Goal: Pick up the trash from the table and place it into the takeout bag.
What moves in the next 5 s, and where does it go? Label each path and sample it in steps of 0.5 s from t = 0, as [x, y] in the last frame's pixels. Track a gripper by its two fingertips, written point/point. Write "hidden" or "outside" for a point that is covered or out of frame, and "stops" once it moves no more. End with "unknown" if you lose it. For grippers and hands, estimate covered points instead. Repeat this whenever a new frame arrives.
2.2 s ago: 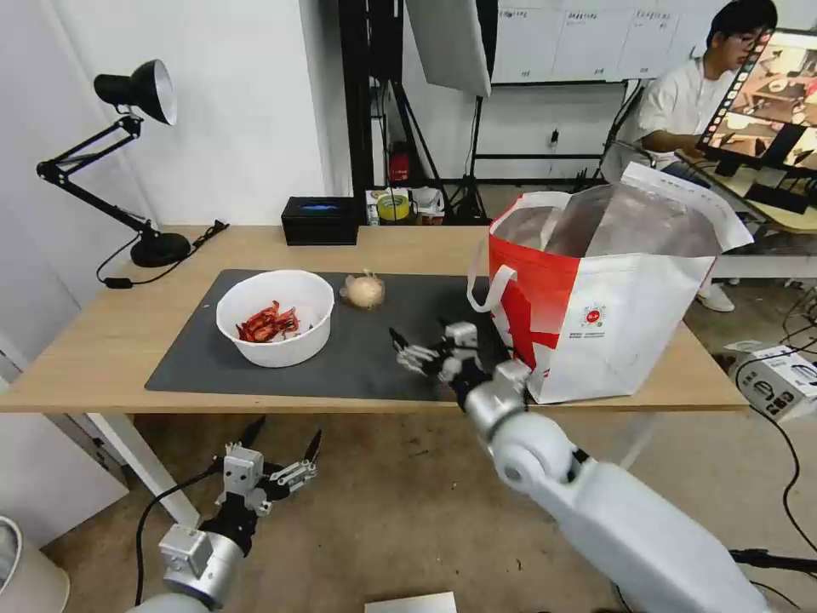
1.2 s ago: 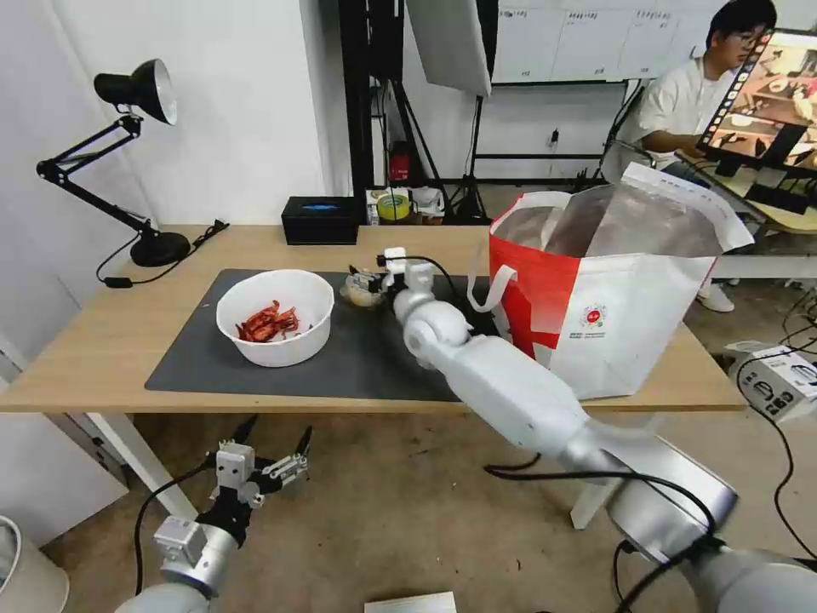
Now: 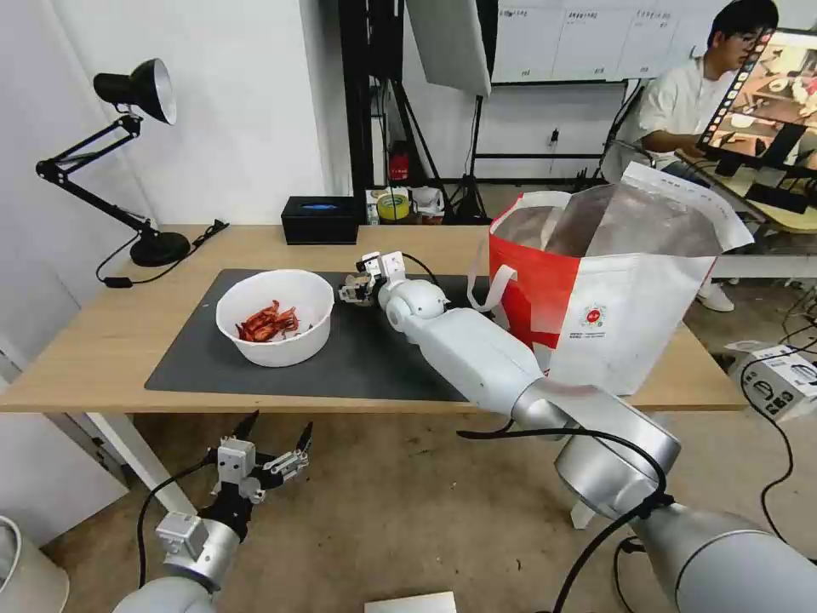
bun in clear plastic wrap: [364, 290] [363, 289] [357, 286] [361, 265] [364, 243] [441, 194] [523, 164] [567, 180] [579, 190] hidden hidden
robot's left gripper: [256, 414]/[312, 425] [257, 414]/[313, 424] [256, 413]/[312, 423] [256, 416]/[312, 426] [255, 422]/[312, 432] [252, 427]/[309, 437] [259, 427]/[316, 437] [264, 425]/[320, 436] [269, 422]/[325, 433] [275, 419]/[330, 431] [277, 417]/[333, 430]
robot's right gripper: [381, 275]/[342, 287] [382, 282]/[344, 294] [371, 289]/[353, 295] [368, 284]/[364, 285] [373, 251]/[369, 252] [419, 197]/[415, 197] [531, 159]/[527, 159] [569, 188]/[565, 188] [579, 195]/[575, 194] [614, 200]/[579, 196] [630, 203]/[565, 197]

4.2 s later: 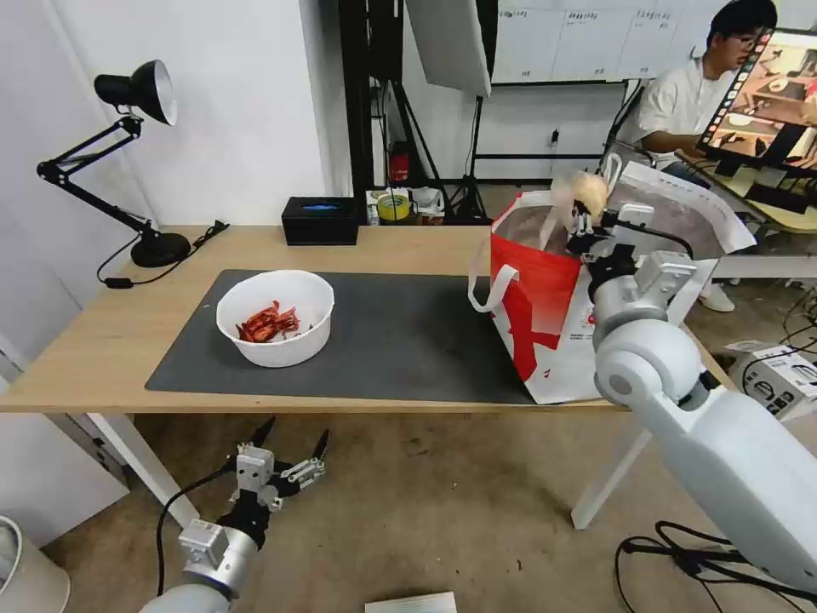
robot's left gripper: [273, 421]/[329, 432] [276, 419]/[332, 431] [277, 417]/[333, 429] [280, 413]/[335, 426] [279, 412]/[335, 424] [274, 409]/[330, 421] [275, 413]/[331, 424] [273, 414]/[330, 426] [260, 398]/[317, 409] [223, 320]/[281, 332] [214, 292]/[269, 301]
robot's right gripper: [594, 201]/[580, 199] [624, 202]/[572, 196] [626, 199]/[560, 195] [570, 202]/[509, 210] [503, 266]/[453, 289] [505, 359]/[456, 380] [541, 400]/[486, 411] [550, 414]/[493, 422] stops

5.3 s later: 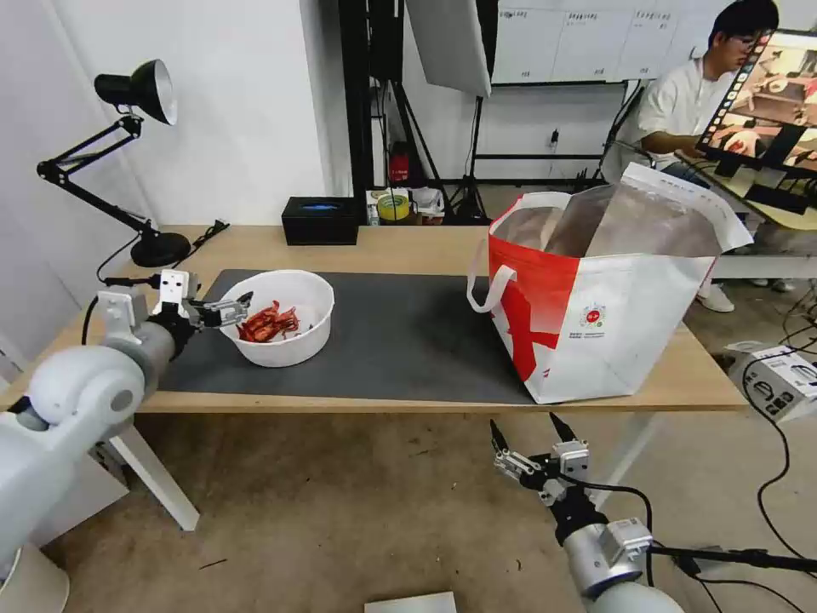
white bowl with crayfish shells: [274, 318] [274, 318] [274, 318] [274, 318] [274, 318] [276, 318] [274, 321] [288, 267] [369, 203] [446, 152] [524, 164]
robot's left gripper: [199, 286]/[254, 293] [192, 298]/[244, 300] [207, 305]/[255, 304] [212, 308]/[260, 304] [219, 313]/[251, 311] [230, 312]/[237, 311] [235, 313]/[235, 313] [242, 243]/[242, 243] [313, 178]/[313, 178] [394, 117]/[395, 117] [485, 104]/[485, 104]

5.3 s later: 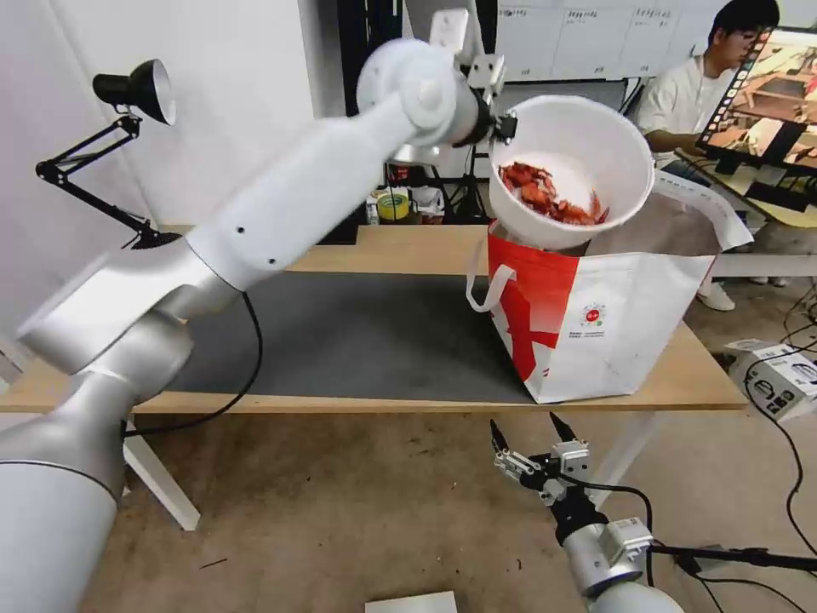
white bowl with crayfish shells: [571, 171] [569, 188] [567, 211] [569, 232] hidden hidden hidden hidden hidden hidden hidden
robot's left gripper: [512, 132]/[512, 132] [517, 149]/[517, 149] [514, 173]/[515, 173] [530, 187]/[530, 188] [522, 184]/[550, 196] [422, 153]/[477, 171] [293, 219]/[345, 233] [219, 261]/[276, 266] [168, 342]/[230, 340] [140, 394]/[205, 389] [143, 417]/[208, 412]

